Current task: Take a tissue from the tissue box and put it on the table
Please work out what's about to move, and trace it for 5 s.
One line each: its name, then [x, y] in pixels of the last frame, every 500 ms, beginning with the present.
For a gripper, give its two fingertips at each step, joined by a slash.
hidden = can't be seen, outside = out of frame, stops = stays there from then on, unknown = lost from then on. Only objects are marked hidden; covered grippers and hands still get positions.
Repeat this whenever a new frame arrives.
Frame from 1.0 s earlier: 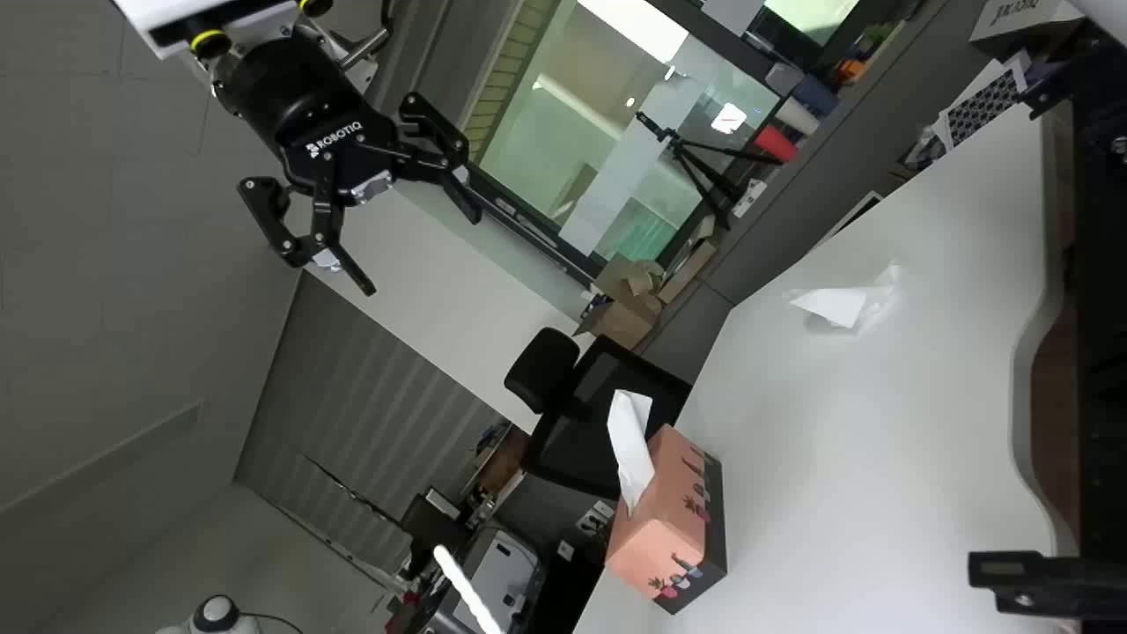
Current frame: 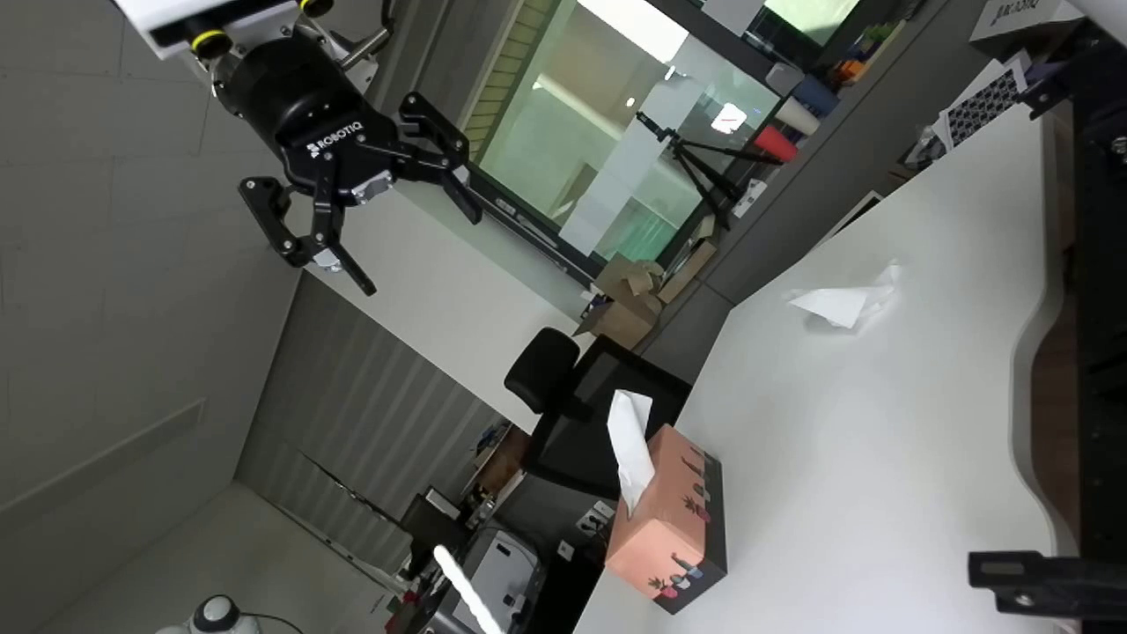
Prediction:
white tissue: [630, 447] [630, 447] [630, 447] [630, 447] [630, 447] [630, 448] [630, 450] [630, 452] [622, 441] [646, 345] [683, 253]
black robot gripper: [372, 292]/[477, 220] [409, 305]/[500, 241] [496, 334]/[561, 293] [581, 353]/[632, 322] [614, 372]/[659, 348] [608, 401]/[644, 380] [613, 409]/[637, 395] [618, 416]/[629, 409] [602, 397]/[607, 393] [608, 306]/[611, 301] [628, 222]/[630, 217]

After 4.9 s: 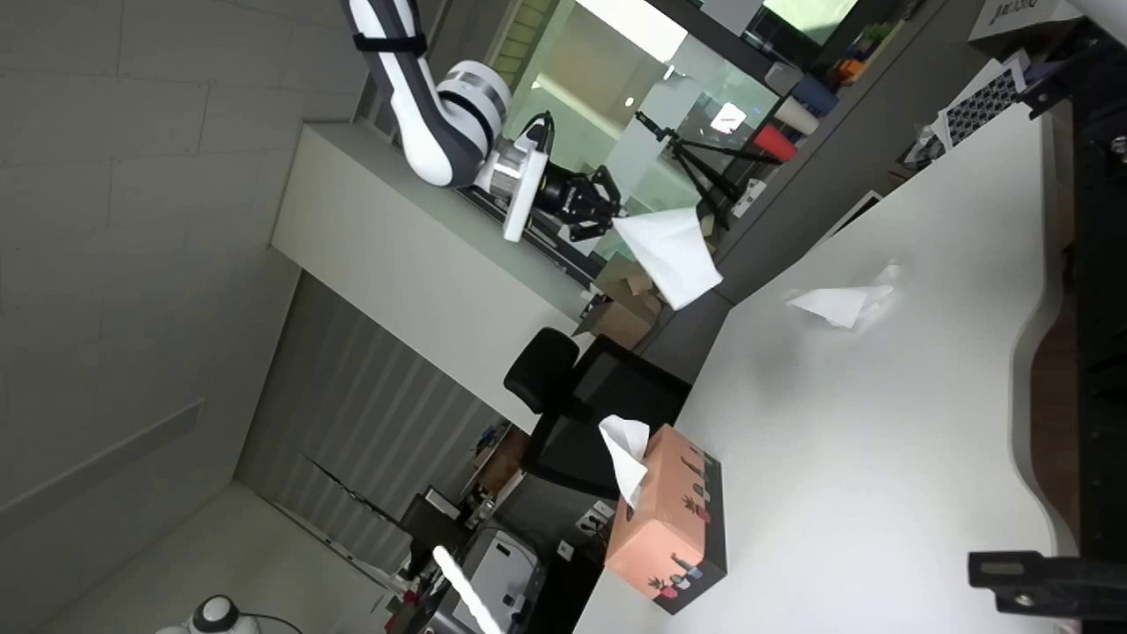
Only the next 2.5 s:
white tissue: [673, 252] [753, 262] [802, 290] [820, 312] [827, 324] [828, 332]
black robot gripper: [618, 220]/[620, 215] [692, 235]/[692, 229] [743, 255]/[743, 250] [753, 287]/[758, 274] [744, 325]/[757, 300] [687, 327]/[706, 299]

